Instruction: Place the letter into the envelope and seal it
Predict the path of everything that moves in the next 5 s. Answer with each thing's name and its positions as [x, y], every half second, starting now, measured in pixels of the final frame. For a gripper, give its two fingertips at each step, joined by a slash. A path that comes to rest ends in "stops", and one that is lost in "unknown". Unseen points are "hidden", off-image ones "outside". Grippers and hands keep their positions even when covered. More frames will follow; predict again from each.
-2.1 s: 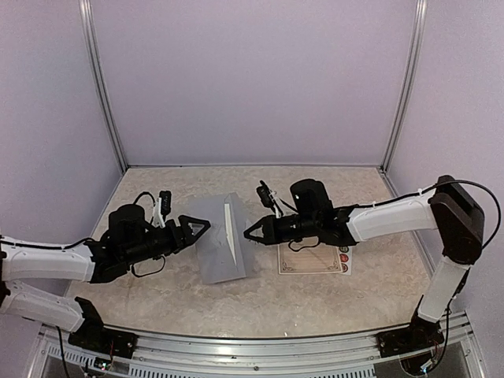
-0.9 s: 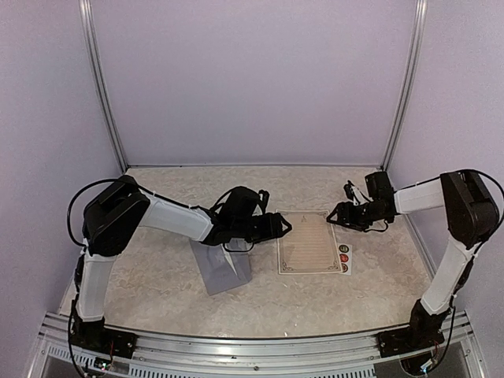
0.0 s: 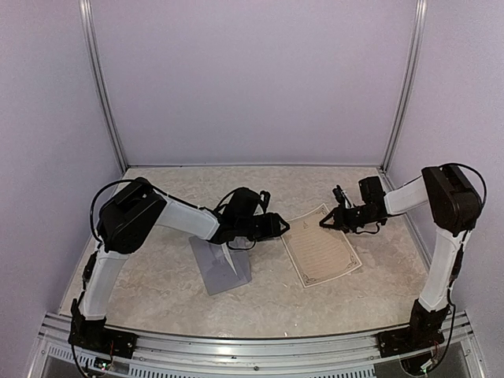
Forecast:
cream letter sheet: [318, 246] [328, 207] [291, 153] [274, 132] [277, 155] [279, 202] [278, 219] [278, 222] [280, 219] [284, 219] [285, 235]
robot's left gripper: [277, 231]/[288, 228] [247, 223]/[264, 217] [244, 204]/[257, 195] [251, 190]/[254, 179] [252, 177]/[252, 176] [255, 214]/[255, 214] [255, 227]/[255, 227] [250, 231]/[250, 231] [243, 236]/[246, 237] [245, 228]/[247, 228] [252, 245]/[252, 245]
robot's right gripper: [321, 223]/[324, 225] [328, 188]/[329, 188] [305, 129]/[305, 129] [299, 98]/[299, 98] [306, 125]/[307, 126] [312, 164]/[317, 159] [307, 204]/[305, 196] [304, 203]/[303, 202] [309, 197]/[309, 196] [311, 198]/[311, 198] [306, 221]/[306, 221]

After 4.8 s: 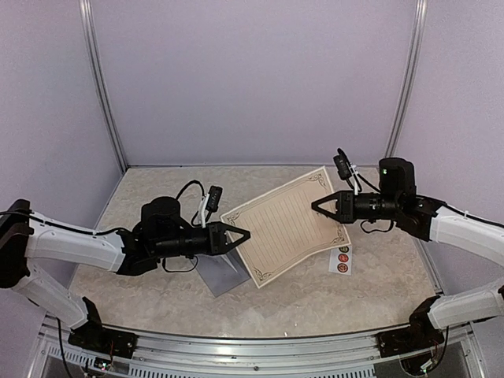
cream letter sheet: [287, 225] [282, 255] [275, 258] [284, 264] [285, 259] [286, 253] [286, 248] [288, 243] [282, 240] [275, 245] [274, 250]
robot's left gripper: [249, 235]/[249, 235] [256, 255]/[257, 255] [253, 261]/[253, 261] [253, 263]/[253, 263] [257, 259]/[257, 259] [263, 247]/[263, 247] [263, 246]/[263, 246] [251, 232]/[251, 232] [250, 232]/[250, 232] [249, 231]/[249, 231] [253, 233]/[253, 233]
robot's right gripper: [312, 206]/[313, 206] [288, 249]/[296, 246] [265, 249]/[286, 243] [311, 205]/[335, 206] [335, 222]/[357, 225] [331, 220]/[349, 223] [321, 226]/[331, 226] [314, 234]/[315, 231] [312, 237]/[309, 232] [305, 253]/[297, 245] [287, 259]/[278, 251]

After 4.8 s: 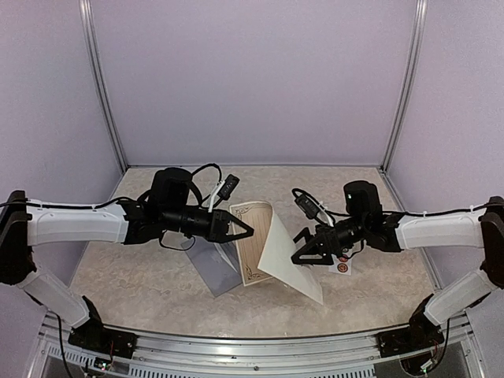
cream letter sheet: [275, 250] [273, 251] [271, 250] [271, 250] [272, 250] [272, 249] [271, 248] [270, 247] [265, 239] [260, 237] [259, 244]
robot's left gripper: [252, 232]/[252, 232] [255, 236]/[255, 236] [258, 237]/[258, 237] [260, 239]/[260, 240] [261, 240]/[261, 240] [261, 240]/[261, 240] [230, 225]/[235, 230] [254, 237]/[255, 238] [249, 232]/[249, 232] [238, 222]/[238, 222] [242, 235]/[242, 235]
robot's right gripper: [293, 260]/[284, 252] [280, 248]/[272, 242] [274, 242]/[268, 238] [270, 243]/[267, 240] [269, 242]/[267, 240] [268, 240]/[267, 240] [268, 238]/[268, 238] [269, 239]/[268, 238] [277, 252]/[277, 252] [285, 261]/[283, 261] [282, 249]/[278, 247]

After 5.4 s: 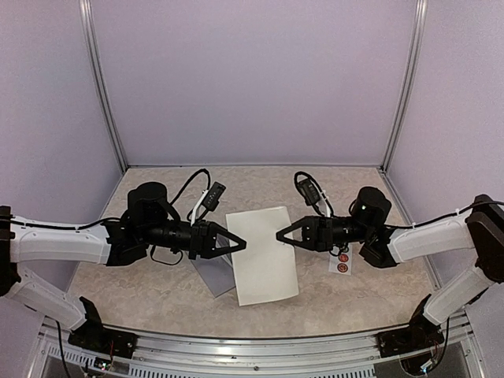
cream letter sheet: [262, 256] [263, 258] [261, 240] [254, 186] [256, 209] [259, 232] [260, 254] [262, 261] [265, 267] [265, 269] [265, 273]
robot's left gripper: [245, 245]/[245, 245] [245, 248]/[245, 248] [242, 232]/[242, 232] [233, 184]/[233, 184] [241, 194]/[242, 196] [203, 178]/[221, 186] [247, 228]/[257, 245] [255, 244]/[259, 253] [257, 250]/[260, 255] [259, 252]/[260, 256] [258, 260]/[258, 261]
robot's right gripper: [278, 235]/[277, 234] [280, 218]/[279, 218] [292, 210]/[285, 206] [294, 215]/[284, 210] [286, 201]/[285, 200] [287, 223]/[287, 223] [278, 248]/[278, 248] [281, 253]/[281, 252] [283, 258]/[283, 258] [283, 260]/[283, 260] [284, 260]/[286, 251]

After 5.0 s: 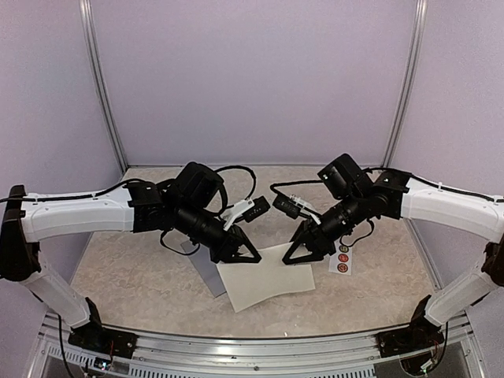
cream letter sheet: [265, 274] [265, 255] [266, 253] [271, 261] [273, 264] [273, 268] [272, 272] [268, 273] [264, 273] stops
robot's left gripper: [259, 259]/[259, 259] [250, 244]/[250, 244] [252, 252]/[252, 253] [254, 253]/[255, 255] [254, 257]/[255, 257] [257, 261]/[257, 262] [258, 261]/[259, 261] [261, 254]/[261, 254] [259, 250]/[259, 251] stops
robot's right gripper: [284, 261]/[286, 253] [282, 249]/[282, 241] [280, 243]/[280, 243] [284, 251]/[284, 251] [285, 253]/[285, 248] [297, 203]/[308, 196] [287, 237]/[284, 224] [279, 260]/[272, 247] [264, 268]/[261, 261] [258, 266]/[256, 261] [255, 264]/[255, 264]

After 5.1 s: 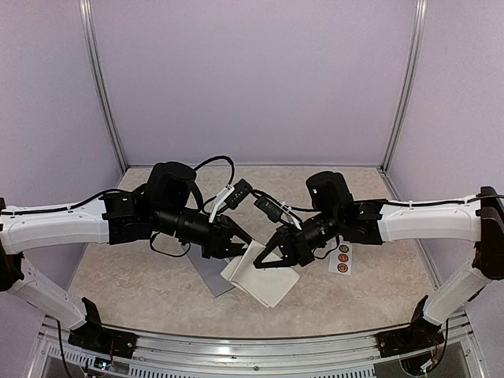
cream letter sheet: [261, 274] [262, 274] [263, 275] [261, 272] [253, 266] [249, 261] [248, 267] [247, 244] [238, 188] [238, 170] [244, 183]
robot's left gripper: [255, 245]/[258, 248] [247, 230]/[254, 241] [257, 248]/[260, 250] [258, 249]/[258, 249] [247, 240]/[247, 241] [237, 235]/[241, 241] [248, 233]/[255, 246] [248, 252]/[248, 252] [226, 174]/[226, 174] [226, 168]/[228, 168] [199, 218]/[216, 211]
robot's right gripper: [255, 265]/[255, 264] [256, 265]/[256, 265] [257, 267]/[257, 267] [261, 264]/[260, 261] [269, 263]/[269, 263] [276, 262]/[276, 261] [273, 264]/[273, 264] [274, 252]/[280, 239] [262, 197]/[272, 195] [239, 172]/[239, 171] [243, 185]/[244, 185]

